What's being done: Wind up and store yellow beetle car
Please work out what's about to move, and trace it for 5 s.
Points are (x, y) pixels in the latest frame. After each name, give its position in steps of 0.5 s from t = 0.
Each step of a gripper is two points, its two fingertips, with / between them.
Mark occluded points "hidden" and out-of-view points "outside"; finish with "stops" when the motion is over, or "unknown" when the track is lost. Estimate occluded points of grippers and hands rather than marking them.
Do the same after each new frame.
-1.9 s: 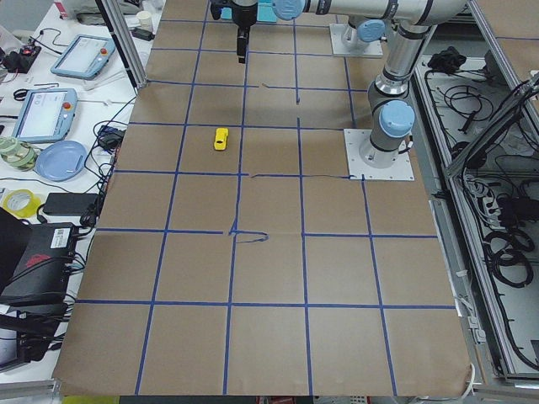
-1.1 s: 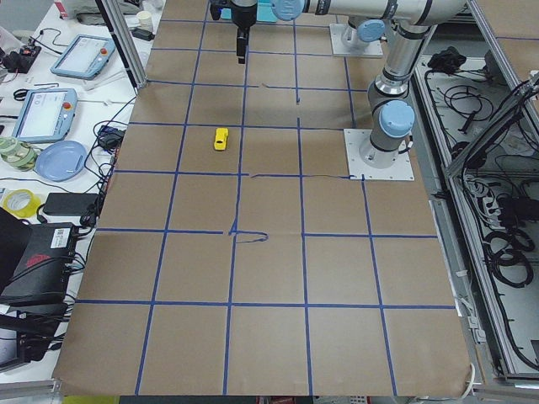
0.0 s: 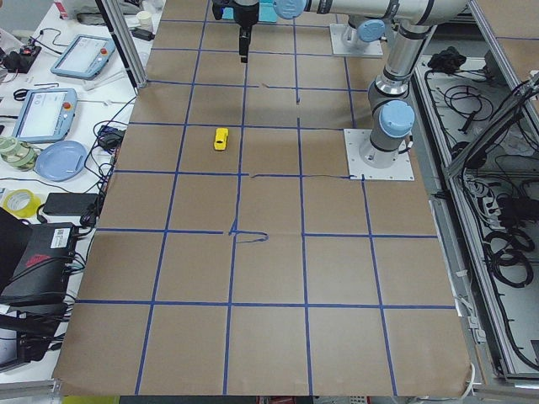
robot's left gripper: (245, 63)/(247, 45) (246, 62)/(248, 45) (246, 63)/(248, 45) (242, 70)/(247, 54) (232, 95)/(244, 81) (218, 117)/(234, 108) (214, 128)/(232, 121) (212, 131)/(230, 127) (210, 135)/(229, 135) (212, 139)/(229, 139) (215, 137)/(231, 136)

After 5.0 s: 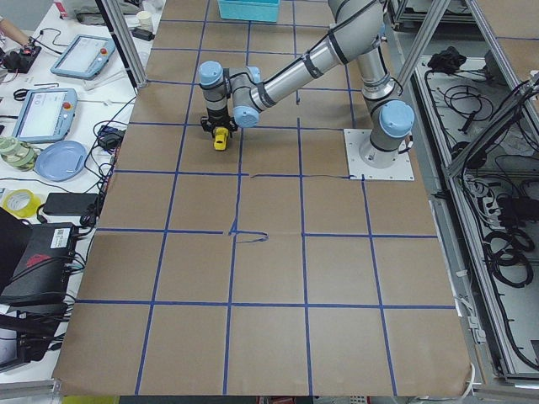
yellow beetle toy car: (221, 139) (222, 140) (222, 143) (222, 150) (221, 158) (223, 153) (225, 144) (228, 124) (233, 83) (238, 41) hidden
robot's left gripper: (215, 137)/(231, 136) (218, 137)/(230, 137) (219, 140)/(229, 140) (219, 149)/(229, 149) (218, 157)/(228, 158) (218, 163)/(228, 164) (216, 163)/(229, 164) (213, 162)/(230, 162) (211, 153)/(228, 153) (215, 128)/(231, 125) (218, 87)/(233, 79)

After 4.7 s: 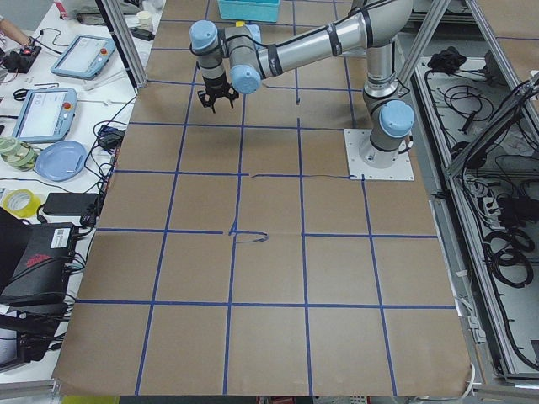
robot's left gripper: (216, 111)/(232, 106) (221, 79)/(234, 69) (230, 69)/(236, 54) (242, 63)/(244, 46) (249, 63)/(249, 47) stops
robot's right gripper: outside outside outside (245, 8)/outside (244, 21)/(233, 12) (249, 21)/(235, 15) (250, 20)/(234, 17) (248, 23)/(233, 21) (247, 25)/(235, 25) (243, 24)/(235, 23) (239, 10)/(231, 9)

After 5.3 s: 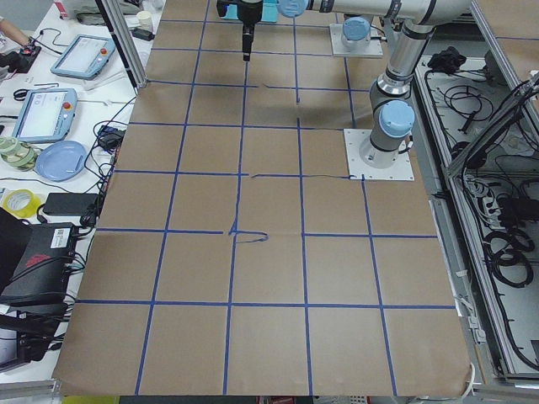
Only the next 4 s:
robot's right gripper: outside outside outside/(249, 0) outside outside outside outside outside outside

